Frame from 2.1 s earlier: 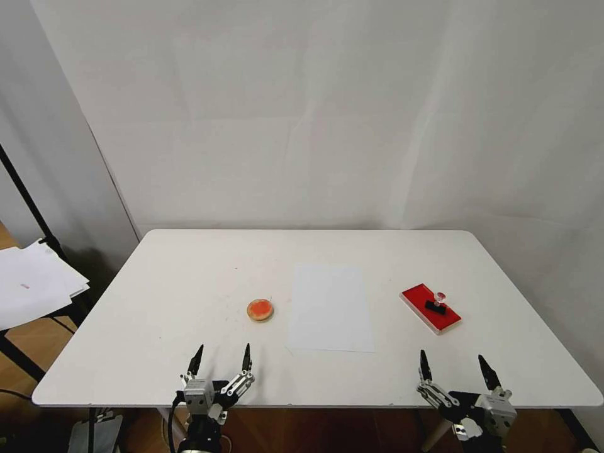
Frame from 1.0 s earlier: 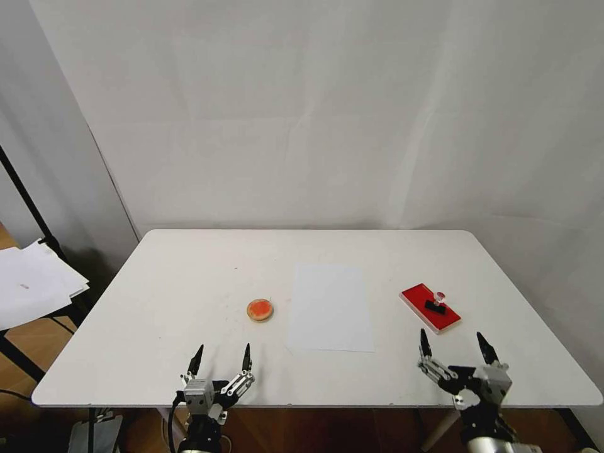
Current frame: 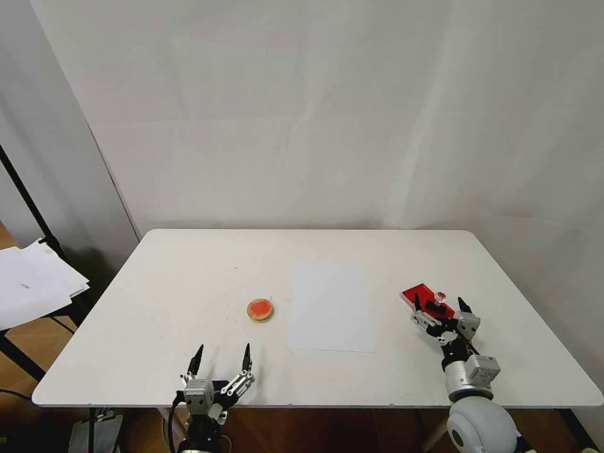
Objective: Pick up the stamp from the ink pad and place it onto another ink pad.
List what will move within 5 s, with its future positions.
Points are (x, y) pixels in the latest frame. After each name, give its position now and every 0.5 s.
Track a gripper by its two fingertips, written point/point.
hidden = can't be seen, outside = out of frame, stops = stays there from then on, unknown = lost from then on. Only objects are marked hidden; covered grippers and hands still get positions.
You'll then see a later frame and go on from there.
black stamp with clear handle: (437, 304) (437, 304) (425, 301) (414, 297) (387, 304) (356, 308) (345, 307) (340, 309) (334, 311) (321, 309) (295, 300)
robot's right gripper: (461, 297)/(419, 292) (457, 298)/(426, 294) (446, 296)/(440, 295) (441, 288)/(438, 288) (394, 297)/(391, 297) (358, 298)/(355, 298) (342, 293)/(340, 294) (334, 302)/(332, 302) (331, 319)/(329, 320) (331, 297)/(329, 297) (302, 277)/(299, 278)

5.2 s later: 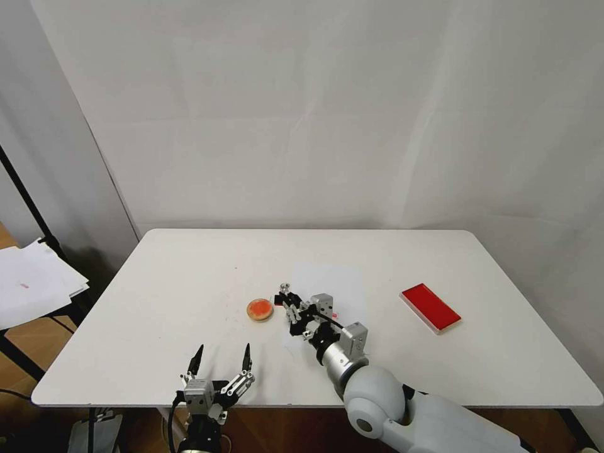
black stamp with clear handle: (284, 296) (263, 296) (253, 298) (256, 301) stops
robot's right gripper: (286, 290)/(283, 291) (260, 295)/(257, 296) (253, 292)/(251, 293) (256, 294)/(254, 295) (262, 296)/(252, 299) (271, 294)/(242, 303) (303, 279)/(265, 287) (420, 305)/(374, 312) (452, 356)/(399, 356) (449, 359)/(396, 358) (447, 360)/(394, 359)

